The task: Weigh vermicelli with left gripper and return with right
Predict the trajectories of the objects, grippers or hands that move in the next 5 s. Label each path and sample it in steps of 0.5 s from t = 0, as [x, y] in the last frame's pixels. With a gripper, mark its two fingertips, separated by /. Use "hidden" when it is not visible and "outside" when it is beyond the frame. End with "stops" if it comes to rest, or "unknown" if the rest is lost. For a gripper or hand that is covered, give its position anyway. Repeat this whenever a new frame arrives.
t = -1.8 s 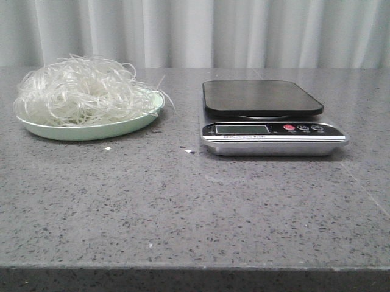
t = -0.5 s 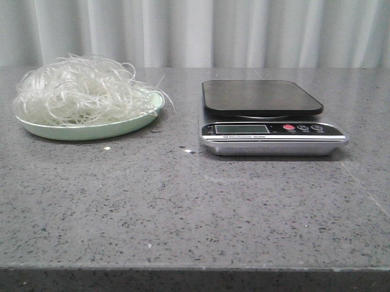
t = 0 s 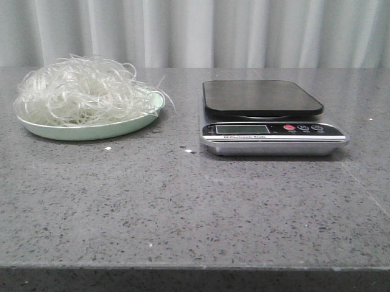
white vermicelli bundle: [85, 92] [85, 92] [85, 92] [85, 92] [86, 93] [89, 89] [117, 51] [228, 20] [265, 56] [262, 76] [259, 75]
left gripper: outside outside [3, 14]/[66, 10] [17, 54]/[78, 55] [31, 85]/[83, 92] [42, 79]/[80, 89] [51, 41]/[81, 50] outside [218, 54]/[246, 58] [215, 57]/[246, 60] [202, 55]/[250, 50]

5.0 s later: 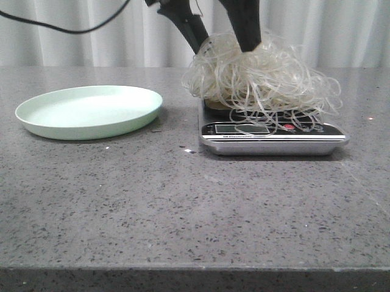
white vermicelli bundle: [259, 75] [259, 75] [259, 75] [259, 75] [259, 75] [259, 75] [259, 75] [259, 75] [258, 81] [258, 82] [263, 67]
right gripper: outside outside outside outside outside outside outside [214, 28]/[263, 21] [224, 79]/[264, 61] [233, 86]/[261, 71] [244, 55]/[268, 43]

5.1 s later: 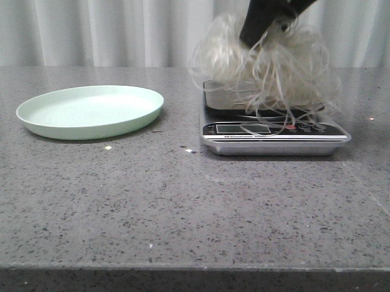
white vermicelli bundle: [265, 62] [251, 22] [163, 5] [113, 49] [94, 91] stops
right gripper: [247, 46]/[271, 35] outside outside outside [75, 74]/[101, 67] [75, 55]/[107, 49] [76, 36]/[113, 31] outside outside outside outside

